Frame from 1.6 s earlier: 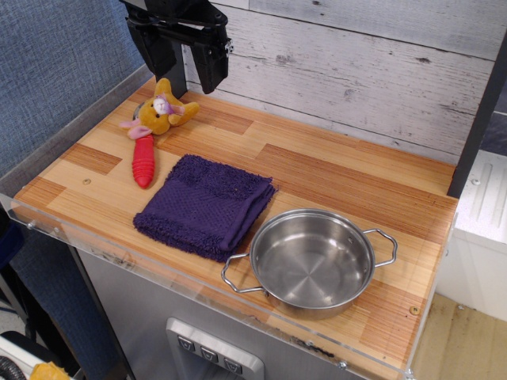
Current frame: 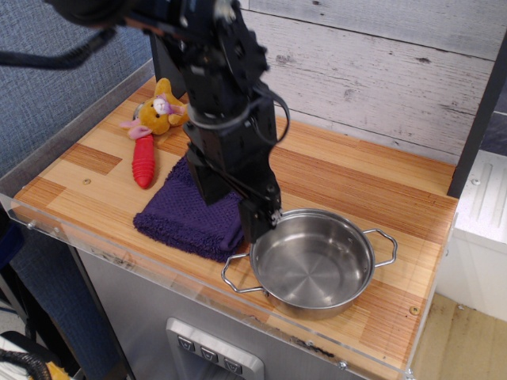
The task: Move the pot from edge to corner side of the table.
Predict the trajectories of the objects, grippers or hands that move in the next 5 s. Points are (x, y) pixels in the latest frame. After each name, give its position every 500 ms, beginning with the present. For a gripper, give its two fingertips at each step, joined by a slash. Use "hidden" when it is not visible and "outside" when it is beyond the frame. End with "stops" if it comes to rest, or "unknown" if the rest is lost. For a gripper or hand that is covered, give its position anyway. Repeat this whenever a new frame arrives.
steel pot with two handles: (311, 264) (311, 264) (311, 264) (313, 266) (318, 272) (323, 240) (327, 185) (338, 145) (340, 150) (335, 159) (329, 168)
black robot gripper: (211, 203)/(254, 241) (230, 215)/(272, 252) (253, 226)/(295, 266) (247, 247)/(280, 277) (260, 250)/(276, 264) (267, 220)/(277, 227) (270, 169)/(281, 174) (282, 133)/(292, 137) (288, 139)/(298, 143) (278, 148)/(298, 156) (268, 156)/(297, 168)

